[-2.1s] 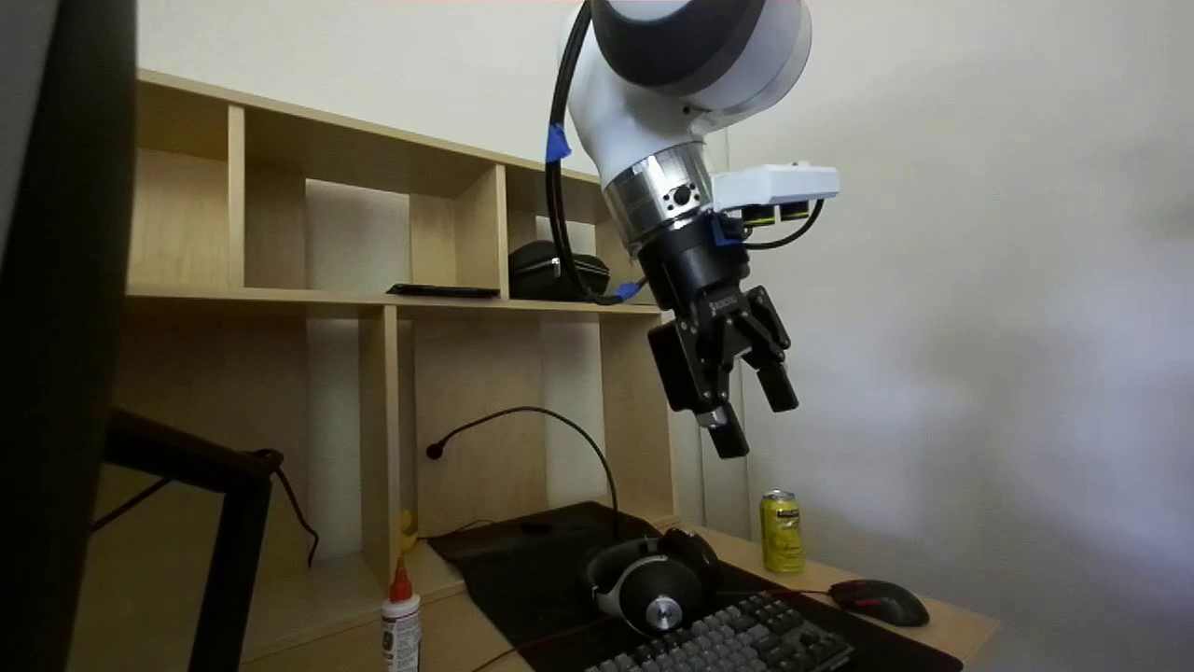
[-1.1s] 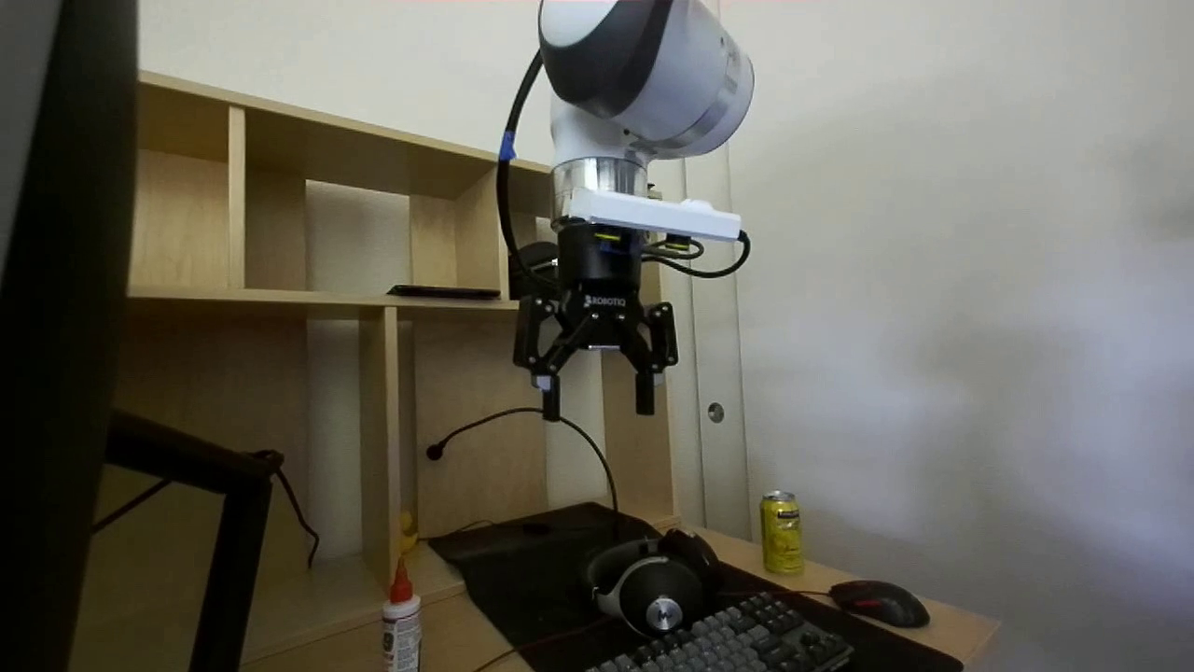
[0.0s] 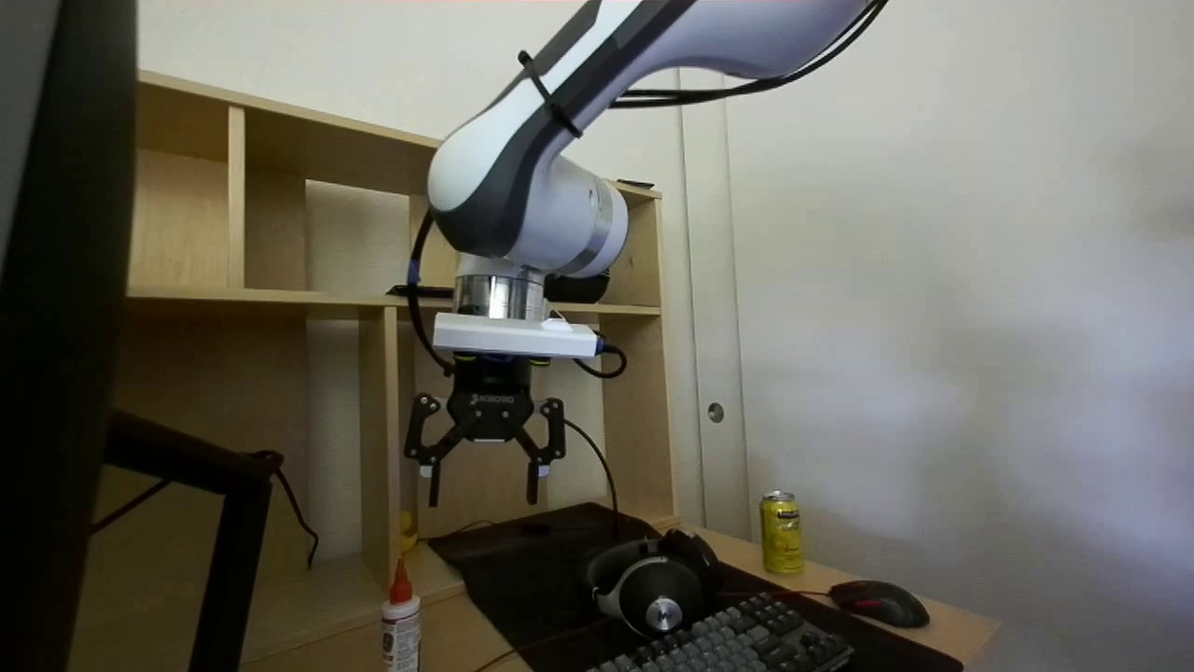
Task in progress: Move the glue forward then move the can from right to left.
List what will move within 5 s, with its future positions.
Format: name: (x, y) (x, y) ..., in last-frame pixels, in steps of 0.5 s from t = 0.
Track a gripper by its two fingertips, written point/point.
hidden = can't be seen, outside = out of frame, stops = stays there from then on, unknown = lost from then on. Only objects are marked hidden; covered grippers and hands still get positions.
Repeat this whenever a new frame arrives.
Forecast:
white glue bottle with red cap: (401, 627) (401, 627) (401, 627) (401, 627) (401, 627) (401, 627) (401, 627) (401, 627) (390, 619) (378, 611) (366, 603)
gripper: (527, 499)/(438, 501) (479, 539)/(399, 530) (453, 548)/(379, 536) (449, 570)/(377, 556) (432, 601)/(361, 586) (425, 607)/(355, 592) (430, 606)/(360, 592) (434, 611)/(362, 599) (434, 615)/(366, 603) (413, 611)/(380, 602) (390, 582)/(356, 572)

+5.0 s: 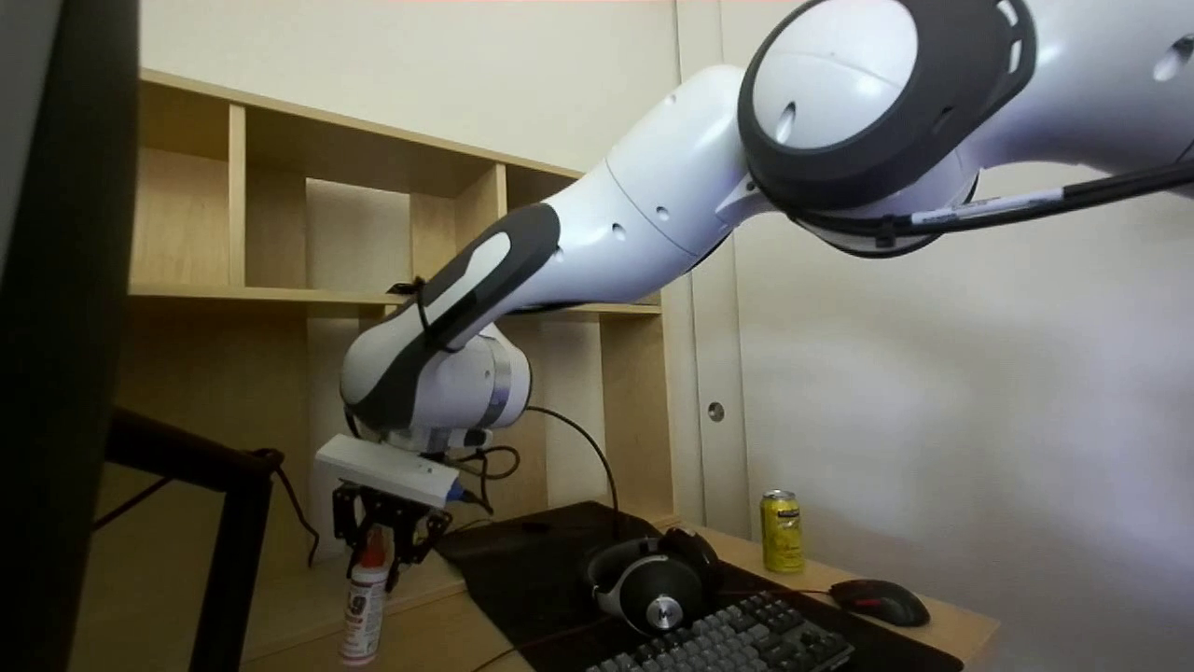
white glue bottle with red cap: (366, 603) (393, 540) (421, 515) (414, 578) (366, 650) hidden hidden hidden hidden hidden hidden
gripper: (390, 582)/(356, 572) (375, 480)/(334, 468) (451, 498)/(404, 484) (458, 562)/(407, 560) outside outside outside outside outside stops

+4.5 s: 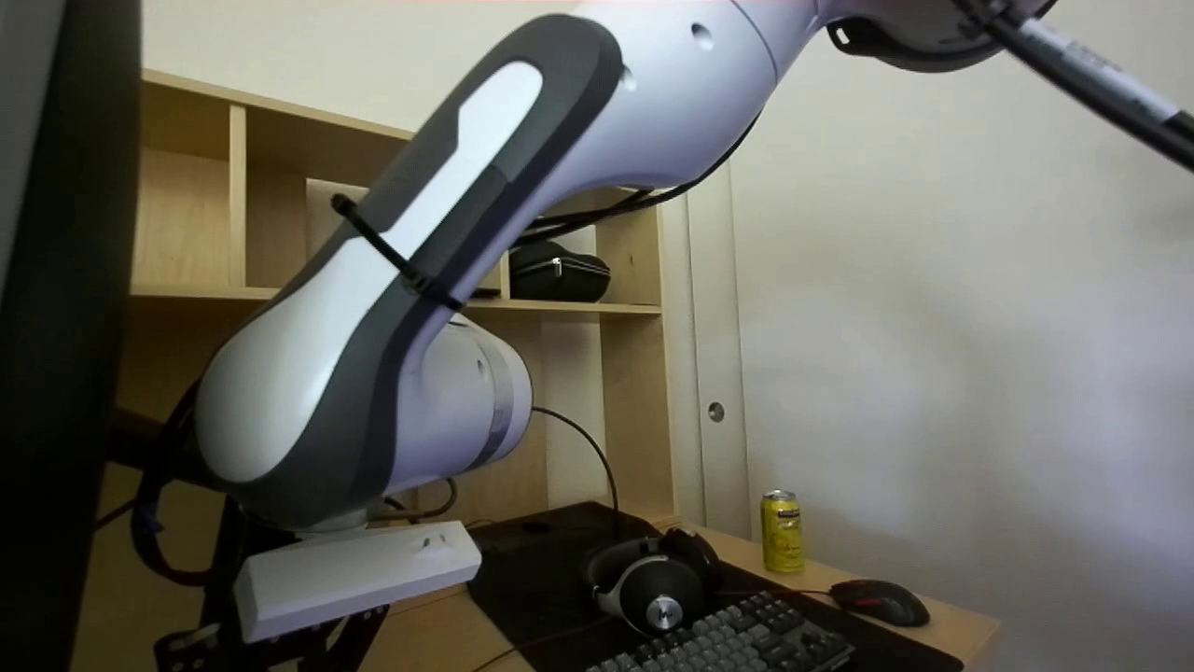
white glue bottle with red cap: hidden hidden hidden (278, 665) (318, 593) (339, 609) (342, 651) (345, 661) (369, 661) stops
gripper: outside outside outside outside (351, 522)/(299, 528) (365, 611)/(312, 624) outside outside outside outside outside

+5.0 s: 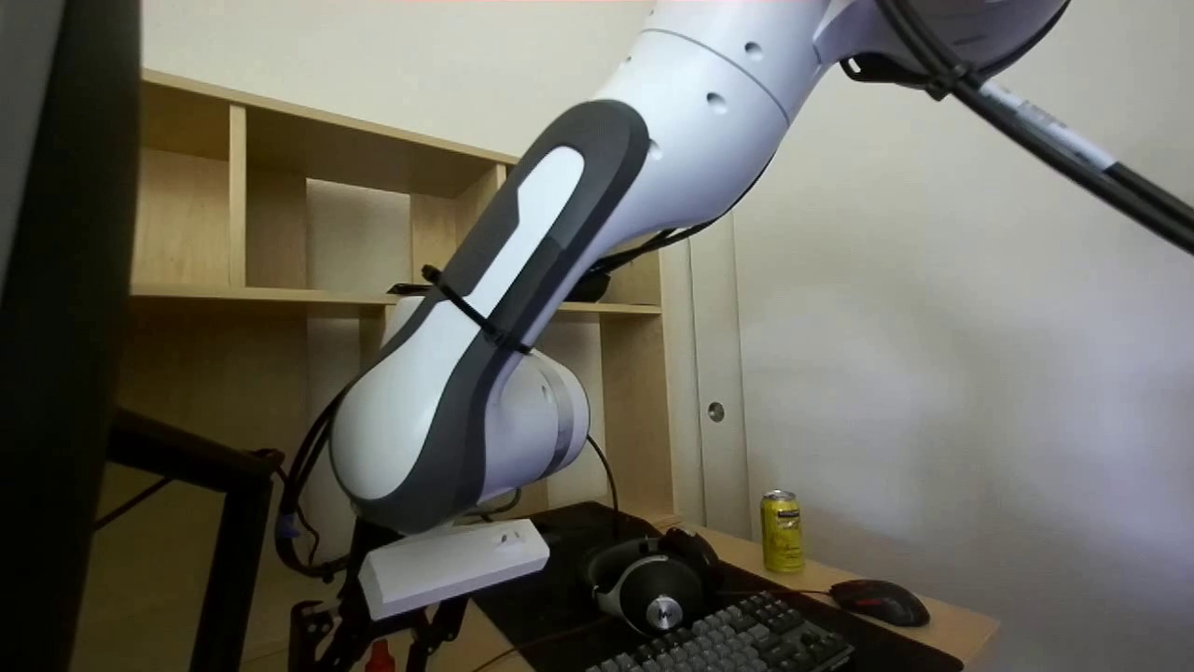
gripper: outside (440, 651)/outside (388, 481)/(273, 501) (567, 316)/(487, 319) (620, 333)/(545, 337) (730, 376)/(669, 380) (743, 397)/(682, 403) (824, 424)/(767, 424) (804, 447)/(754, 441) (796, 483)/(760, 472) (797, 490)/(761, 478)

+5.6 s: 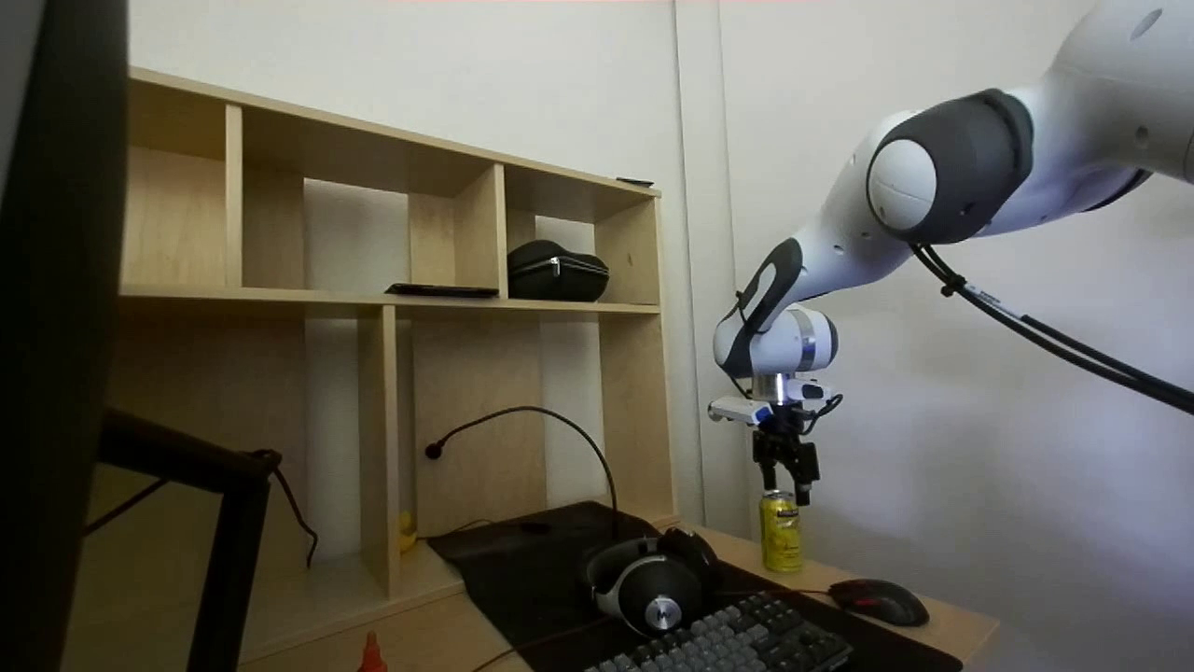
yellow drink can: (782, 532) (779, 531) (776, 528) (771, 521) (758, 482) (750, 447) (715, 453) (674, 484) (640, 524) (607, 565) (594, 595)
gripper: (804, 505)/(772, 490) (791, 512)/(761, 496) (784, 520)/(755, 504) (779, 522)/(757, 510) (767, 483)/(740, 474) (761, 428)/(727, 422) (741, 448)/(703, 443) (695, 446)/(647, 442) (682, 465)/(630, 461) (642, 535)/(568, 532) (641, 549)/(564, 548)

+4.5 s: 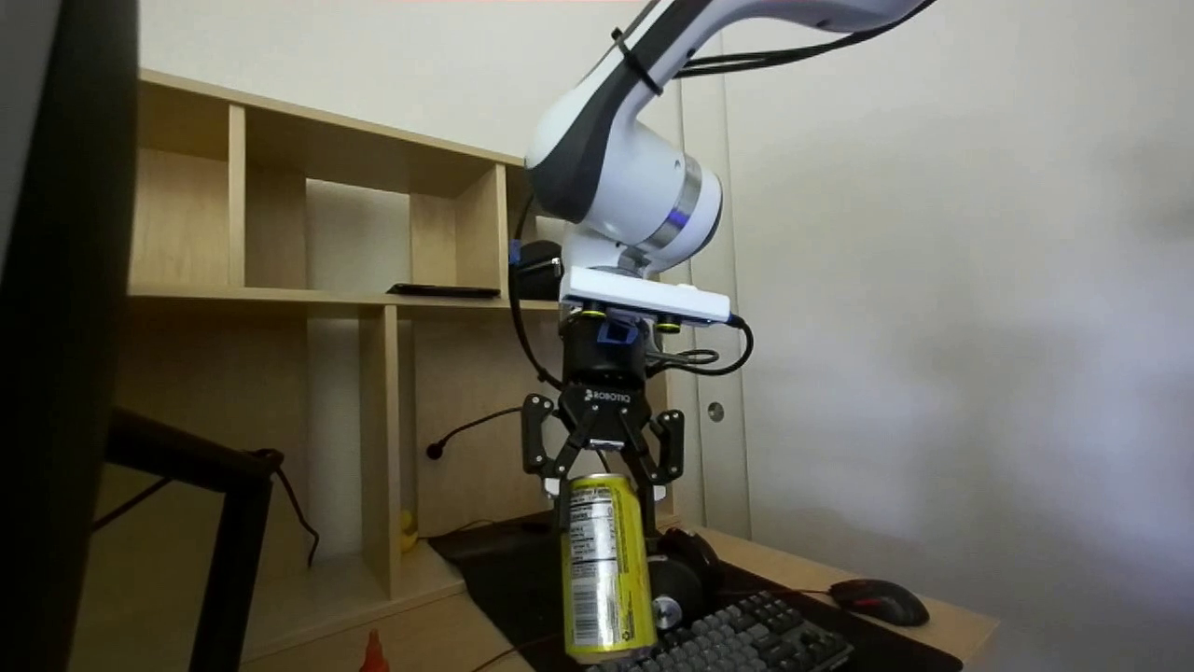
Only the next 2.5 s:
yellow drink can: (604, 567) (594, 597) (550, 633) (525, 652) (516, 658) (507, 665)
gripper: (642, 535)/(567, 532) (639, 555)/(562, 554) (584, 666)/outside outside outside outside

